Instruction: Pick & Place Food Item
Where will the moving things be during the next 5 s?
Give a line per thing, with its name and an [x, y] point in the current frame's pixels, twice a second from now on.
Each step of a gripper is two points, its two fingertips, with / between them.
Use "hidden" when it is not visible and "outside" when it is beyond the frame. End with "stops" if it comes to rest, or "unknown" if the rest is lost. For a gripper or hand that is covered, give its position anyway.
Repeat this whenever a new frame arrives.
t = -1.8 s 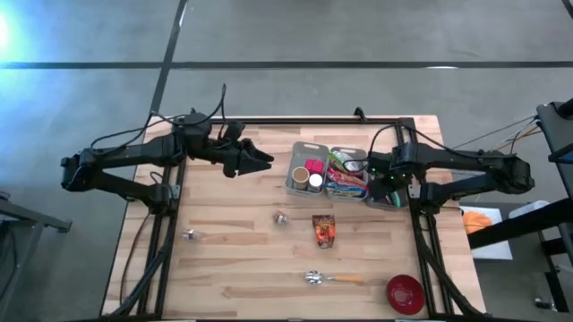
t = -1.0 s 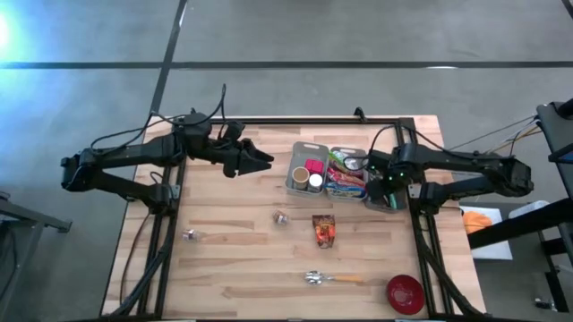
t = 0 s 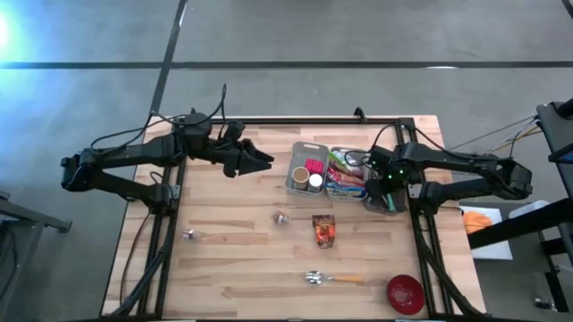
small clear spice jar: [191, 235] [191, 235] [191, 235] [191, 235] hidden hidden hidden hidden hidden [240, 215] [259, 210]
robot's left gripper: [274, 160]/[271, 167] [273, 161]/[272, 168] [247, 187]/[250, 202] [218, 214]/[216, 236] [194, 229]/[191, 252] [189, 228]/[188, 249] [190, 226]/[190, 247] [194, 236]/[194, 246] [211, 245]/[211, 256] [240, 211]/[240, 223] [271, 215]/[267, 221]
robot's right gripper: [384, 195]/[386, 194] [379, 195]/[388, 192] [376, 188]/[384, 184] [366, 178]/[373, 173] [363, 181]/[370, 175] [360, 185]/[367, 179] [359, 187]/[366, 181] [357, 186]/[364, 181] [343, 185]/[348, 177] [320, 182]/[319, 173] [299, 205]/[295, 191]

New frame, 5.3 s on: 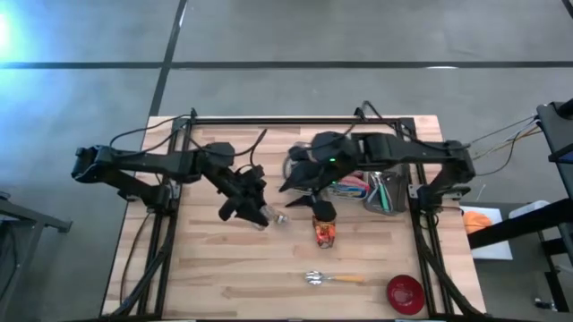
robot's right gripper: [286, 206]/[281, 193] [276, 221]/[268, 209] [273, 223]/[265, 210] [275, 219]/[268, 207] [271, 217]/[265, 204] [272, 221]/[264, 209] [269, 222]/[261, 210] [268, 222]/[261, 210] [265, 218]/[262, 213] [265, 219]/[262, 213] [271, 227]/[262, 212]

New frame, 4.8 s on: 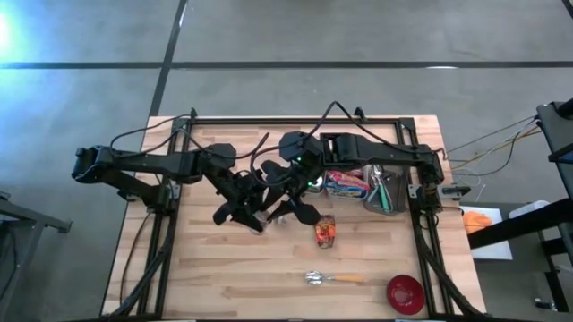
robot's right gripper: [269, 224]/[264, 216] [273, 231]/[259, 209] [270, 230]/[255, 205] [265, 225]/[256, 209] [264, 226]/[258, 216] [264, 227]/[258, 216] [266, 226]/[260, 216] [268, 230]/[262, 220] [275, 230]/[268, 219] [277, 232]/[267, 218] [280, 238]/[260, 211]

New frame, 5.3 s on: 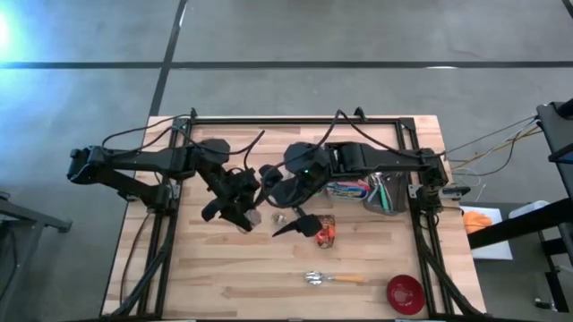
robot's right gripper: [273, 235]/[255, 208] [270, 233]/[251, 206] [271, 235]/[252, 209] [271, 237]/[251, 211] [273, 244]/[253, 218] [275, 249]/[255, 223] [275, 252]/[255, 225] [278, 253]/[257, 227] [271, 249]/[252, 220] [269, 246]/[250, 218] [268, 246]/[249, 218]

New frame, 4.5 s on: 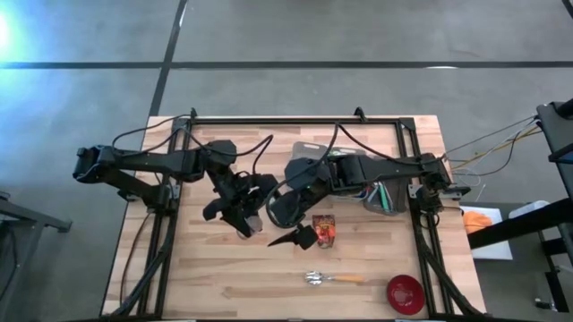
small clear spice jar: [250, 227] [248, 228] [247, 229] [245, 231] [244, 233] [244, 233] [257, 215] [271, 192] [271, 176] [267, 178] [266, 170]
robot's left gripper: [260, 231]/[251, 236] [258, 233]/[250, 236] [257, 235]/[248, 238] [257, 235]/[248, 239] [256, 237]/[246, 240] [255, 238]/[245, 241] [260, 234]/[251, 238] [284, 184]/[277, 193] [283, 172]/[277, 182] [278, 174]/[271, 184] [278, 165]/[271, 176]
robot's right gripper: [269, 246]/[250, 218] [268, 246]/[249, 218] [261, 239]/[248, 220] [260, 238]/[249, 220] [256, 234]/[250, 224] [253, 229]/[252, 227] [265, 222]/[263, 218] [289, 186]/[289, 183] [290, 203]/[290, 199] [275, 204]/[280, 185] [268, 187]/[274, 168]

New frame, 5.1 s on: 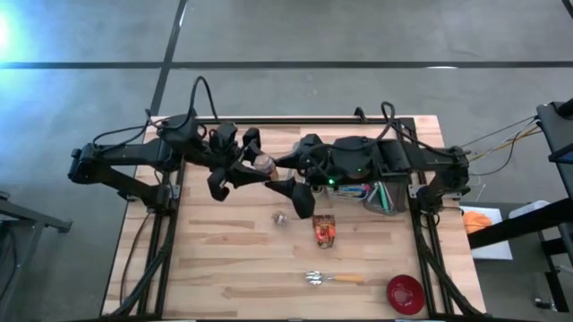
robot's left gripper: [278, 165]/[271, 176] [278, 164]/[271, 175] [277, 164]/[270, 175] [278, 165]/[270, 176] [278, 165]/[271, 176] [277, 167]/[269, 180] [276, 172]/[267, 184] [276, 173]/[266, 186] [277, 172]/[263, 189] [279, 163]/[266, 184] [278, 163]/[265, 184]
robot's right gripper: [267, 185]/[273, 166] [261, 184]/[266, 165] [258, 185]/[261, 170] [257, 193]/[259, 173] [255, 185]/[261, 160] [254, 177]/[262, 154] [256, 170]/[260, 158] [256, 169]/[260, 157] [254, 166]/[258, 154] stops

